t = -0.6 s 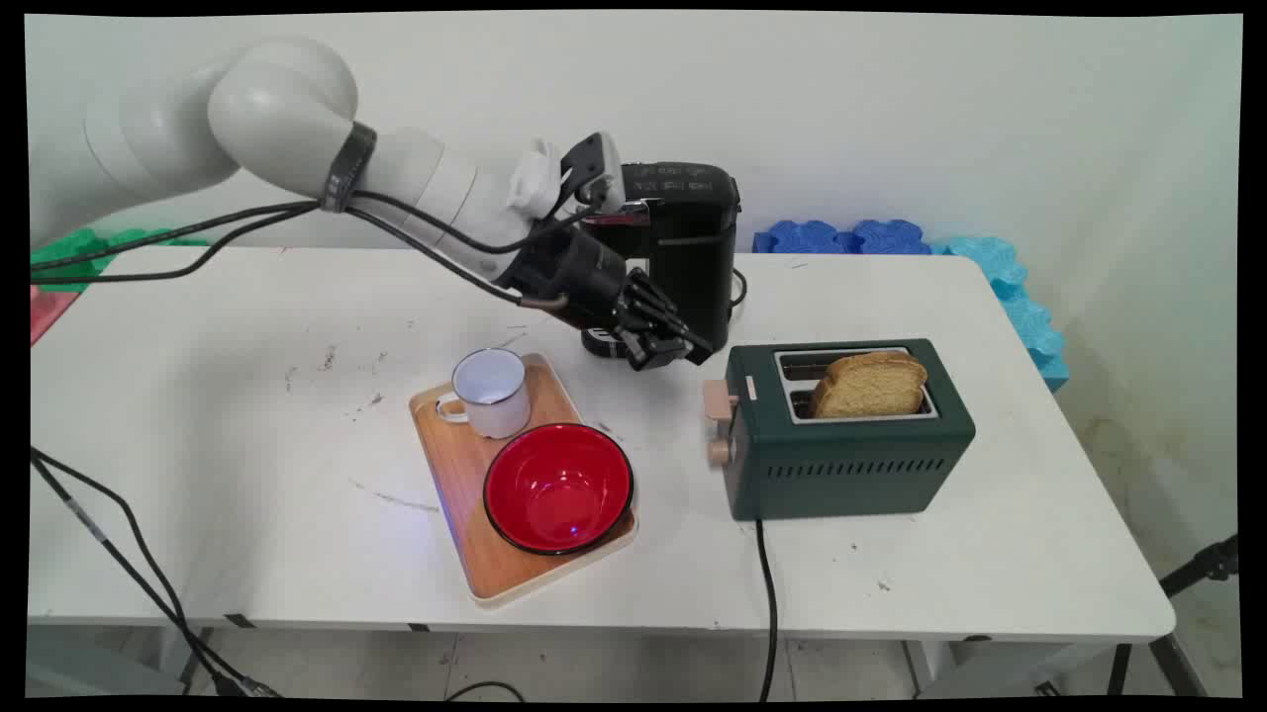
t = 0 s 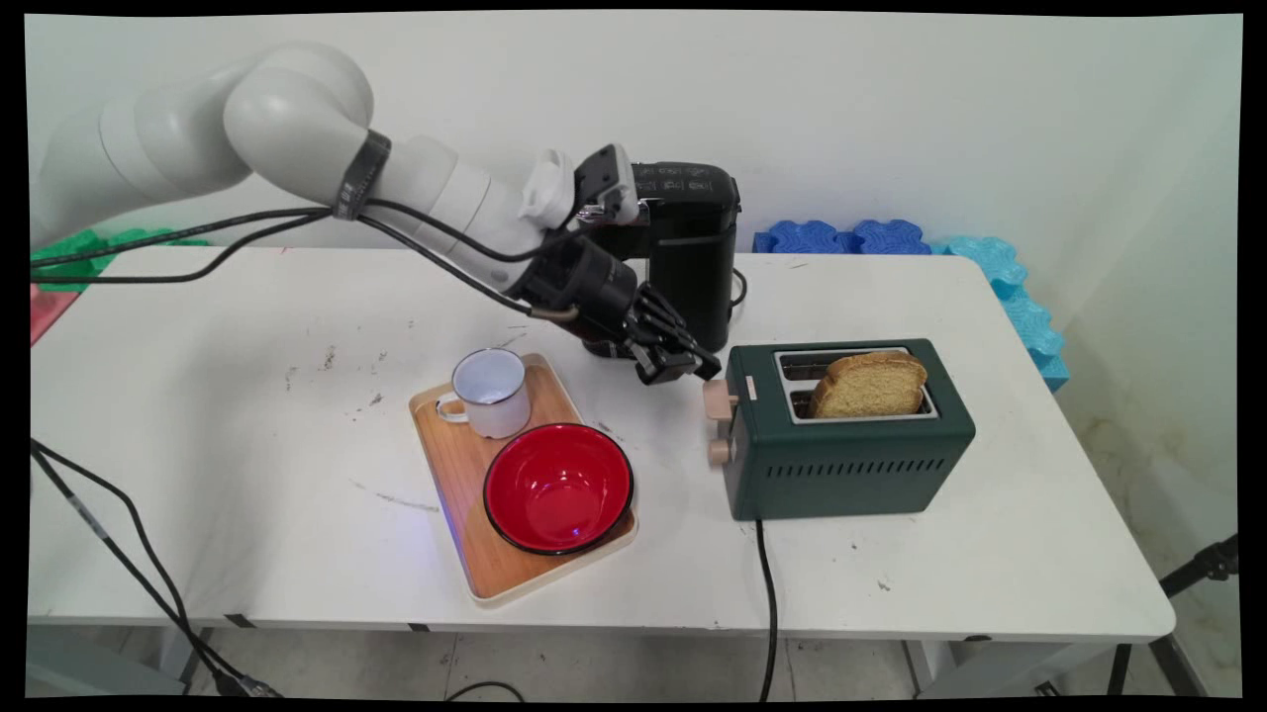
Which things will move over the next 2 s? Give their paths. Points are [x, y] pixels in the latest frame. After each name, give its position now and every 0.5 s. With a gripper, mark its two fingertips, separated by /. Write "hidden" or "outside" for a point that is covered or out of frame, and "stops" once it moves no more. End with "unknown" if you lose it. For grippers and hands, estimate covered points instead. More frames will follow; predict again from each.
slice of bread: [867, 396] [866, 398] [864, 407] [862, 419] [859, 427]
beige toaster lever: [719, 400] [719, 402] [718, 413] [716, 427] [715, 435]
black robot gripper: [711, 376]/[717, 366] [713, 394]/[719, 384] [714, 407]/[720, 398] [711, 421]/[717, 411] [707, 431]/[713, 421]

